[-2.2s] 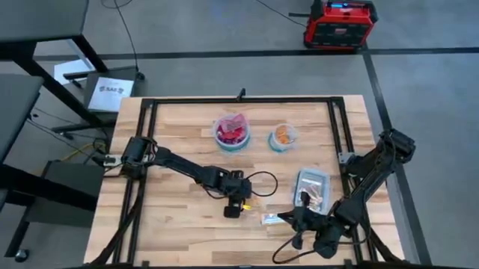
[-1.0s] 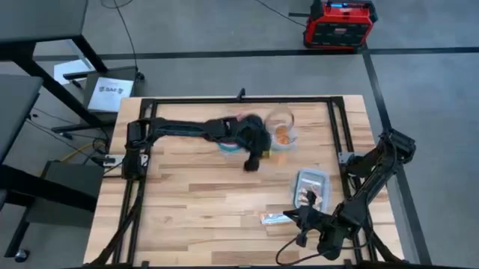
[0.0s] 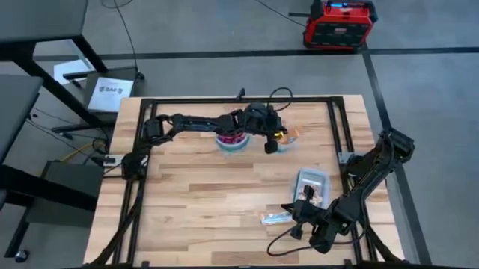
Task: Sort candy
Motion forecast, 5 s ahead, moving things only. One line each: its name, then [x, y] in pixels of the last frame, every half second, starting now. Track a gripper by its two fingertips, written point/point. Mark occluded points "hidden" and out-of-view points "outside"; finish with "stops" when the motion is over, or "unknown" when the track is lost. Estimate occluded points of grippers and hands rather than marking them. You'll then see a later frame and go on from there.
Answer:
left gripper: [287, 135]/[286, 130] [267, 134]/[266, 124] [222, 146]/[220, 136] [214, 157]/[213, 148] stops
right gripper: [281, 206]/[281, 204] [280, 204]/[281, 202] [278, 146]/[276, 138] [278, 143]/[275, 137] [283, 143]/[280, 137] [288, 144]/[285, 137] [288, 144]/[286, 138] [283, 143]/[280, 138] [280, 143]/[277, 138] [280, 146]/[276, 140] [281, 178]/[277, 169]

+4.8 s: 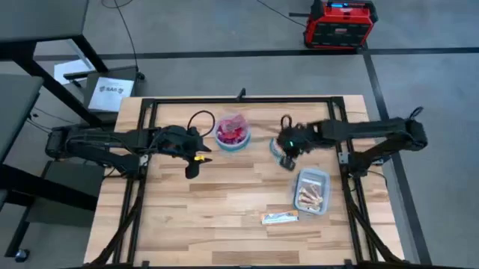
white and blue candy bar: [279, 217] [279, 217] [279, 217] [281, 204] [287, 137] [287, 132] hidden hidden hidden hidden hidden
right gripper: [281, 148]/[277, 140] [281, 223]/[277, 211] [280, 222]/[276, 213] [280, 207]/[279, 201] [287, 141]/[287, 137] [285, 136]/[284, 132] [282, 143]/[280, 139] [281, 147]/[279, 141] [279, 151]/[278, 142] [277, 154]/[276, 147] [271, 164]/[270, 160]

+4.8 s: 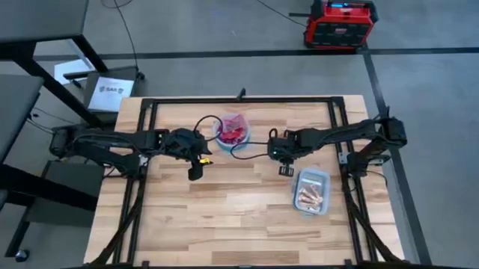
round lid with teal rim: hidden [282, 149] [282, 149] hidden hidden [282, 149] [283, 149] [278, 155] [268, 168] [263, 173] [262, 176]
left gripper: [214, 163]/[213, 154] [214, 164]/[213, 155] [213, 167]/[212, 158] [212, 167]/[211, 158] [211, 167]/[210, 158] [210, 167]/[210, 158] [215, 165]/[215, 156] [226, 163]/[227, 153] [245, 163]/[247, 153] [256, 171]/[260, 161] [255, 176]/[255, 170]
right gripper: [277, 154]/[276, 149] [262, 180]/[261, 176] [257, 183]/[257, 179] [269, 169]/[268, 163] [278, 159]/[277, 151] [280, 159]/[279, 153] [282, 160]/[281, 156] [282, 166]/[282, 162] [279, 179]/[279, 174] [274, 183]/[275, 178] [276, 181]/[278, 174]

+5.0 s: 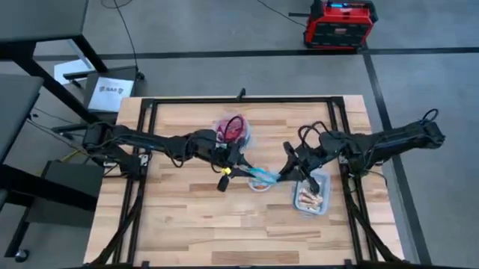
left gripper: [255, 176]/[255, 170] [250, 173]/[251, 170] [252, 177]/[253, 174] [254, 178]/[255, 175] [253, 180]/[253, 177] stops
right gripper: [276, 181]/[278, 174] [298, 144]/[299, 138] [298, 152]/[299, 146] stops

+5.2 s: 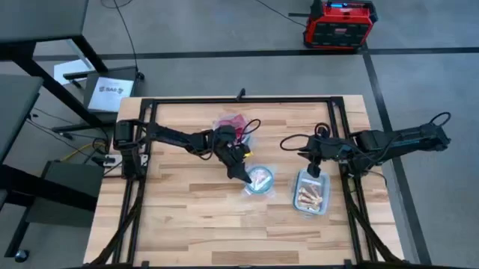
right gripper: [297, 154]/[299, 149] [297, 154]/[299, 149] [286, 162]/[287, 157] [271, 173]/[271, 169] [255, 182]/[255, 179] [269, 180]/[270, 176] [279, 182]/[280, 178] [284, 181]/[285, 178] [285, 180]/[285, 177] [278, 182]/[279, 178] [265, 181]/[265, 177]

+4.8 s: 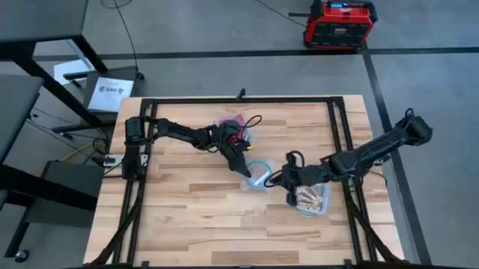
orange wrapped candy: [258, 174] [258, 174] [258, 174] [256, 174] [251, 174] [247, 174] stops
white and blue candy bar: [259, 182] [258, 182] [258, 182] [256, 182] [251, 182] [245, 183] stops
small round clear container: [258, 179] [258, 179] [258, 179] [255, 178] [250, 178] [246, 178] stops
round lid with teal rim: [257, 174] [258, 174] [258, 174] [257, 174] [260, 174] [267, 175] [275, 175] [276, 175] [271, 188] [268, 192] [266, 201]
left gripper: [251, 178]/[251, 175] [251, 178]/[252, 175] [248, 178]/[250, 175] [244, 181]/[246, 174] [236, 181]/[238, 172] [226, 178]/[227, 169] [216, 176]/[217, 166] [222, 194]/[224, 185] [234, 186]/[235, 177] [232, 201]/[234, 193] [234, 211]/[237, 204]
right gripper: [268, 184]/[269, 179] [259, 178]/[260, 174] [257, 175]/[258, 172] [257, 175]/[257, 172] [260, 176]/[261, 172] [267, 176]/[267, 172] [273, 176]/[274, 171] [278, 164]/[275, 161] [275, 178]/[273, 175] [271, 184]/[268, 181] [267, 194]/[264, 191]

